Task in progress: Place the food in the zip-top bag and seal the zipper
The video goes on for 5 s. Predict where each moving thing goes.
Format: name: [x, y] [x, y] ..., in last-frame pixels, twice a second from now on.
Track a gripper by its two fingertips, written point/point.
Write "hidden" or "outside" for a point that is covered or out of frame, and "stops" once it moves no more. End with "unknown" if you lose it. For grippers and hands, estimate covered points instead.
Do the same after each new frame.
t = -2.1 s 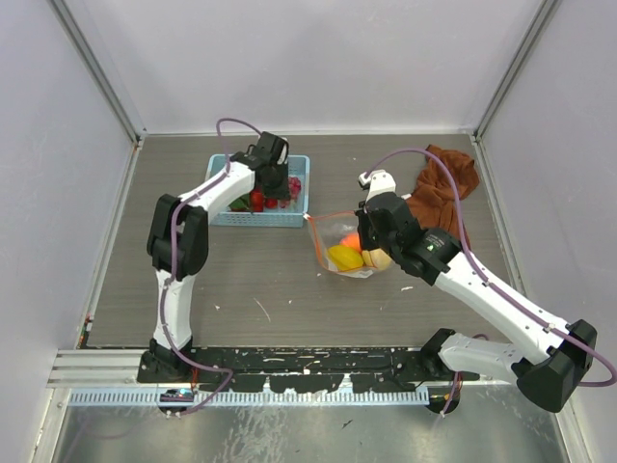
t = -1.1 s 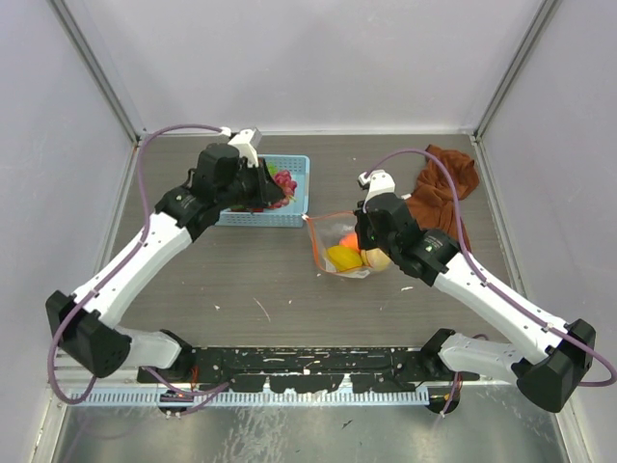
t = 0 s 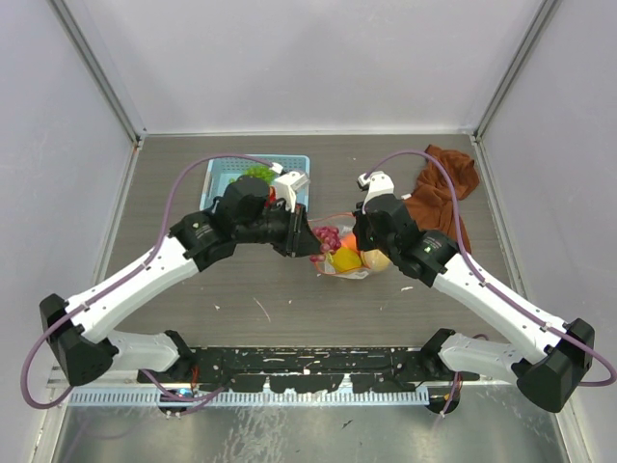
purple grape bunch: [324, 242] [325, 240] [327, 235] [332, 241] [337, 252] [334, 257] [333, 257] [333, 254] [333, 251] [333, 247] [334, 245]
pale yellow pear: [375, 258] [375, 258] [374, 259] [375, 259] [376, 258] [376, 258] [374, 259] [369, 262] [363, 265] [358, 268] [357, 269]
robot's left gripper: [319, 246]/[322, 248] [321, 245]/[325, 245] [322, 238]/[327, 239] [318, 235]/[332, 237] [317, 231]/[334, 234] [300, 249]/[317, 250] [312, 263]/[319, 263] [317, 254]/[318, 254] [317, 237]/[318, 237] [306, 245]/[307, 245] [305, 246]/[307, 246]
robot's right gripper: [356, 229]/[356, 229] [355, 229]/[355, 229] [355, 231]/[355, 231] [354, 231]/[355, 231] [355, 232]/[355, 232] [354, 231]/[354, 231] [353, 231]/[354, 231] [356, 230]/[356, 230] [360, 232]/[360, 232] [363, 232]/[363, 232] [369, 228]/[369, 228]

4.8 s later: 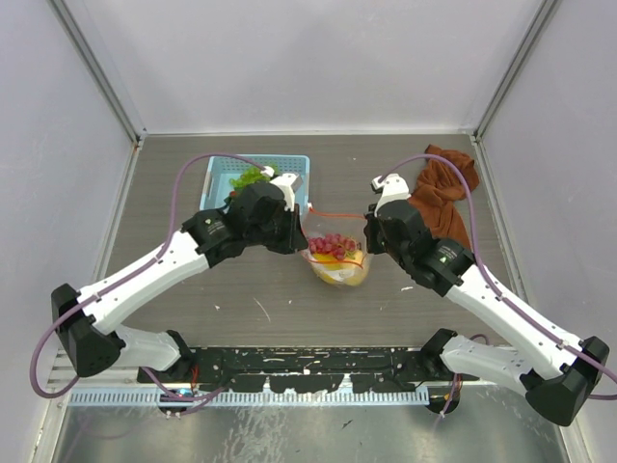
purple grape bunch: [333, 245] [338, 246] [340, 248] [343, 252] [344, 253] [343, 256] stops
green grape bunch: [255, 176] [255, 176] [255, 176] [255, 176] hidden [255, 176] [255, 176] hidden [266, 169] [266, 167] [275, 172]
clear zip-top bag with orange zipper: [335, 246] [342, 245] [344, 248] [347, 252] stops
bright yellow oblong fruit: [331, 264] [335, 261] [339, 264] [348, 269] stops
pale yellow pear: [354, 270] [365, 268] [370, 263] [373, 258] stops
robot's left gripper: [305, 243]/[306, 243] [307, 246]/[309, 247] [300, 240]/[312, 242] [267, 210]/[288, 211] [253, 180]/[278, 185] [254, 171]/[276, 181] [259, 173]/[277, 184] [268, 179]/[271, 181] [268, 171]/[269, 172] [268, 161]/[270, 161] [275, 164]/[277, 164]

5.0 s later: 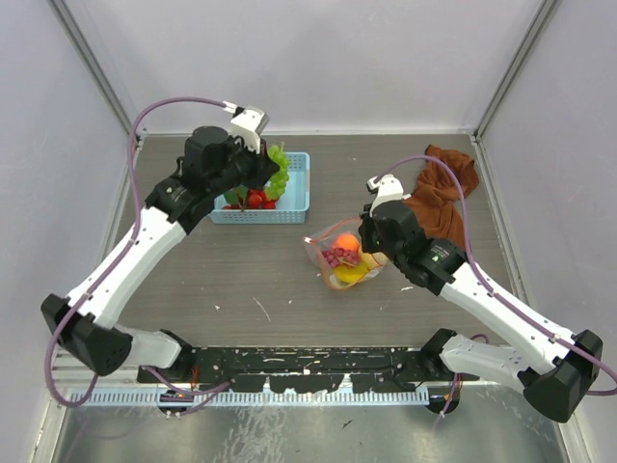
purple grape bunch: [340, 258] [340, 258] [342, 258] [343, 257] [343, 257] [344, 254] [344, 251] [344, 251] [343, 251] [318, 253] [298, 256]
green grape bunch: [276, 173] [309, 212] [330, 239] [341, 254] [335, 250] [333, 249] [331, 247] [330, 247] [330, 246] [318, 244] [308, 243]
clear zip-top bag with orange zipper: [345, 253] [345, 253] [346, 253] [347, 254] [347, 255] [347, 253] [347, 251] [347, 251] [347, 251] [331, 252] [317, 254]
bright yellow oblong fruit: [351, 272] [351, 272] [351, 272] [351, 272] [350, 272] [349, 269] [347, 265] [346, 264] [345, 264] [324, 271] [305, 278]
pale yellow pear: [372, 256] [372, 256] [373, 257] [373, 258] [373, 258] [374, 260] [375, 263] [375, 263] [375, 263] [351, 274] [329, 283]
robot's left gripper: [277, 165]/[278, 166] [307, 205]/[308, 206] [339, 240]/[339, 242] [344, 250]/[345, 251] [334, 240]/[335, 241] [324, 234]/[332, 245] [320, 231]/[336, 249] [303, 247]/[324, 257] [305, 262]/[320, 265] [312, 257]/[313, 258] [305, 244]/[307, 244]

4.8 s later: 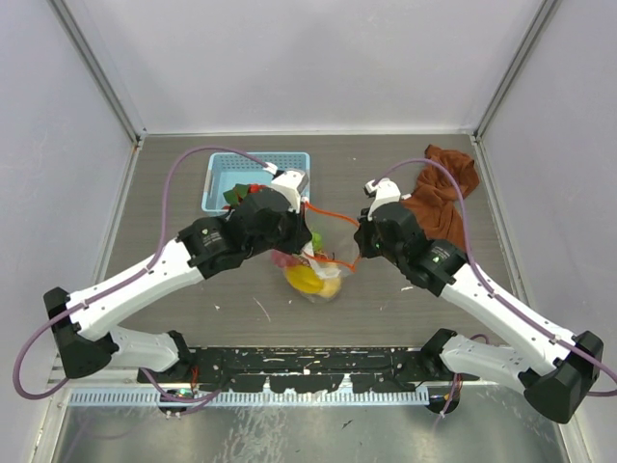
purple grape bunch: [294, 256] [306, 258] [317, 259] [321, 245] [326, 238] [328, 240] [327, 241] [331, 241] [345, 244] stops
green grape bunch: [307, 242] [310, 244] [313, 247] [323, 230] [330, 225] [333, 227] [332, 226] [334, 227] [342, 232] stops
clear zip-top bag with orange zipper: [316, 254] [318, 254] [320, 255] [326, 242] [330, 238] [332, 239] [332, 237] [337, 237] [350, 241] stops
bright yellow oblong fruit: [304, 278] [308, 278] [311, 279] [316, 262] [320, 260] [322, 263] [324, 263] [332, 264] [354, 264] stops
pale yellow pear: [328, 284] [331, 283] [334, 282] [340, 269] [344, 266] [347, 268] [351, 265] [358, 263] [379, 258] stops
robot's left gripper: [308, 234]/[310, 234] [304, 253]/[305, 254] [295, 251]/[296, 251] [302, 238]/[303, 239] [306, 219]/[307, 219] [299, 224]/[301, 225] [298, 227]/[300, 227] [296, 227]/[299, 227] [283, 222]/[299, 225] [279, 229]/[299, 231] [310, 240]/[325, 240]
robot's right gripper: [357, 236]/[357, 236] [345, 234]/[351, 232] [342, 216]/[342, 216] [357, 221]/[357, 221] [364, 202]/[365, 202] [362, 210]/[362, 210] [356, 207]/[356, 207] [359, 207]/[359, 207] [355, 205]/[355, 205] [350, 206]/[350, 206] [349, 207]/[349, 207]

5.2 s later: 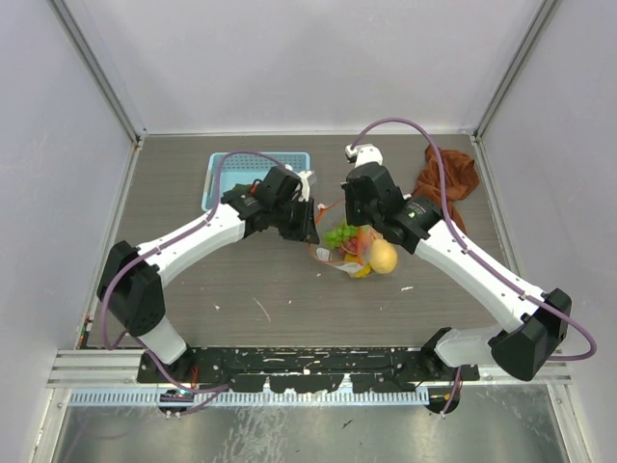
purple grape bunch: [348, 244] [339, 243] [329, 241] [334, 240] [342, 238] stops
green grape bunch: [342, 234] [337, 230] [332, 226] [335, 225] stops
clear zip-top bag with orange zipper: [352, 242] [343, 239] [334, 235] [337, 234] stops
bright yellow oblong fruit: [358, 264] [342, 263] [326, 263] [331, 259] [340, 256] stops
pale yellow pear: [383, 256] [368, 259] [353, 263] [357, 260] [365, 256] stops
round orange fruit: [370, 237] [359, 239] [347, 241] [350, 239] [356, 237] stops
robot's left gripper: [315, 239]/[318, 240] [313, 219]/[314, 219] [309, 219]/[310, 220] [304, 209]/[307, 210] [300, 208]/[316, 214] [313, 217]/[317, 218] [311, 217]/[312, 217] [306, 214]/[311, 214] [286, 203]/[304, 204] [235, 197]/[255, 195] [233, 207]/[247, 206]
robot's right gripper: [350, 208]/[350, 208] [343, 209]/[353, 206] [338, 195]/[339, 195] [345, 191]/[345, 191] [343, 196]/[343, 196] [342, 198]/[342, 198] [347, 201]/[350, 200] stops

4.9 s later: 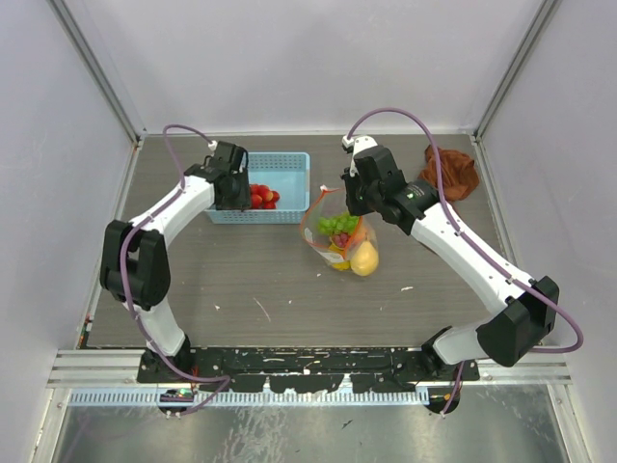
red fruit cluster with green leaves: [252, 197] [256, 198] [253, 194] [254, 180] [286, 195] [311, 211] [324, 225] [328, 222] [333, 229] [332, 234] [333, 237]
robot's left gripper: [231, 207]/[245, 206] [241, 212]/[250, 211] [243, 206]/[246, 206] [238, 193]/[241, 192] [263, 206]/[266, 207] [287, 219]/[289, 221] [299, 225]/[301, 227] [301, 216]/[304, 219] [310, 225]/[312, 229] stops

